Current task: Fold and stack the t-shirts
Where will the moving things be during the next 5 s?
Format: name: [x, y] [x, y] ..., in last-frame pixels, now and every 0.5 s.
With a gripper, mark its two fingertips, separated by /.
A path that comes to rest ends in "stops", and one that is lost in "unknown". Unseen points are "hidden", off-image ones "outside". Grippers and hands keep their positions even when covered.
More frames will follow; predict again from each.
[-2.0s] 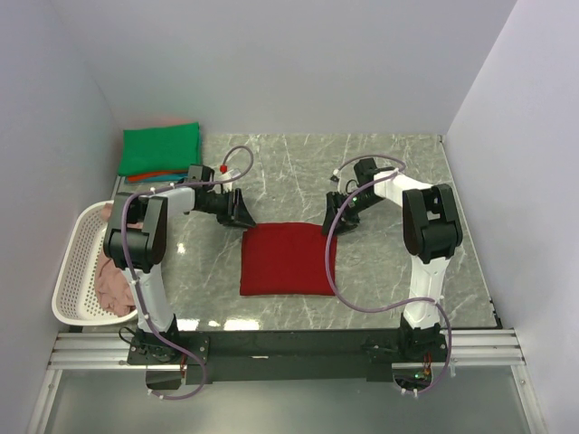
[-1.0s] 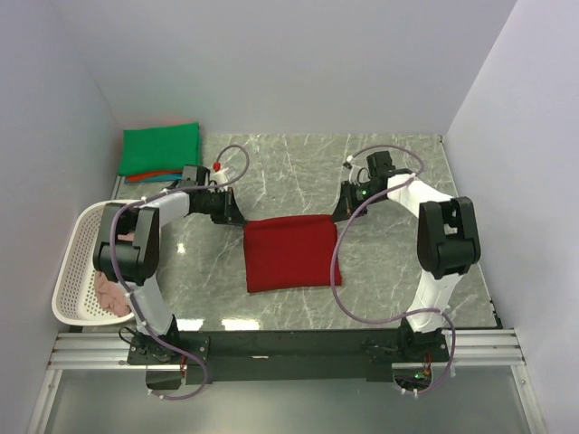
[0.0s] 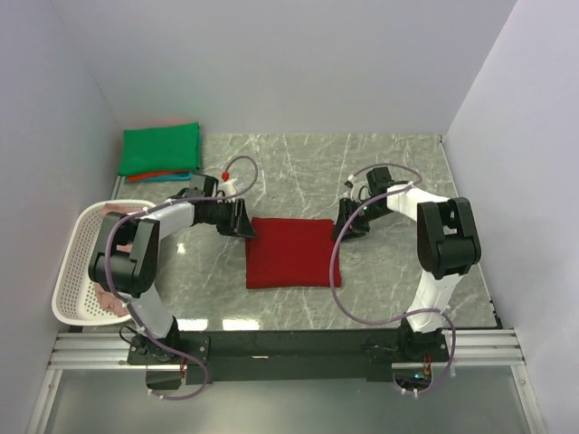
folded red t-shirt: [293, 253] [293, 253] [292, 249] [295, 248] [295, 248] [295, 242] stops
robot's left gripper: [250, 236]/[256, 235] [254, 240]/[258, 240] [247, 233]/[247, 233] [266, 245]/[268, 246] [278, 278]/[278, 278] [260, 271]/[260, 271] [288, 241]/[289, 241] [263, 241]/[263, 241] [281, 206]/[282, 206] [261, 215]/[263, 214] [211, 170]/[227, 169]
robot's right gripper: [331, 238]/[337, 240] [332, 243]/[333, 243] [335, 236]/[335, 236] [322, 237]/[324, 237] [307, 282]/[307, 282] [325, 266]/[325, 266] [295, 246]/[295, 246] [305, 253]/[305, 253] [313, 216]/[313, 216] [327, 215]/[327, 215] [313, 194]/[323, 194]

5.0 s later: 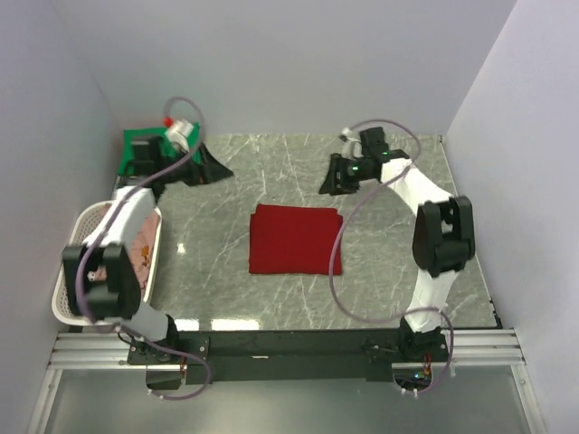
folded red t-shirt: [296, 240] [296, 240] [296, 240] [296, 239] [295, 238] [293, 239] [290, 240] [289, 240] [274, 217] [236, 165] [222, 146]
robot's left gripper: [217, 176]/[232, 174] [147, 164]/[170, 157] [145, 197]/[171, 189] [172, 228]/[192, 214] [209, 242]/[225, 223] [244, 246]/[258, 226] [254, 241]/[261, 231] [259, 230]/[259, 230] [252, 198]/[252, 198] [218, 143]/[218, 143] [208, 122]/[208, 122]
robot's right gripper: [319, 193]/[328, 194] [246, 272]/[254, 260] [250, 279]/[254, 270] [256, 269]/[256, 269] [254, 253]/[254, 253] [252, 254]/[252, 254] [247, 250]/[247, 250] [246, 250]/[246, 250] [273, 219]/[292, 211] [299, 224]/[319, 216] [299, 225]/[319, 217]

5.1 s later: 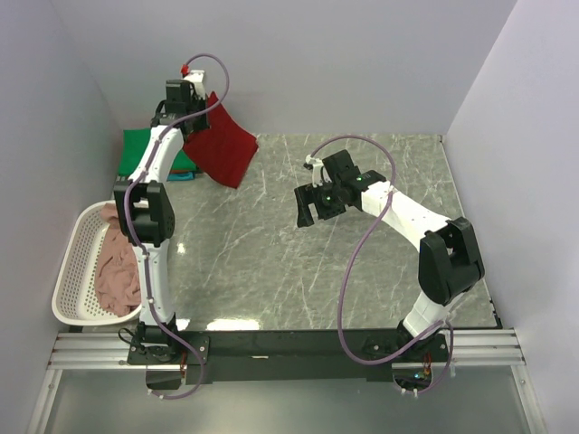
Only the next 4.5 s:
folded red t-shirt: [220, 143] [205, 130] [204, 119] [194, 117] [176, 123] [169, 134] [165, 140] [161, 146] stops
robot's left gripper: [207, 121]/[207, 121] [200, 106]/[200, 106] [199, 98]/[199, 98] [187, 95]/[187, 95] [162, 101]/[162, 101] [149, 115]/[149, 115] [135, 119]/[138, 119] [101, 120]/[130, 124] [153, 100]/[184, 109] [227, 199]/[252, 210]
robot's right gripper: [299, 225]/[319, 217] [299, 225]/[319, 217] [299, 225]/[319, 218] [299, 226]/[319, 218] [299, 228]/[319, 221] [299, 228]/[319, 221] [299, 229]/[319, 222] [301, 228]/[321, 221] [325, 206]/[348, 202] [349, 234]/[372, 228]

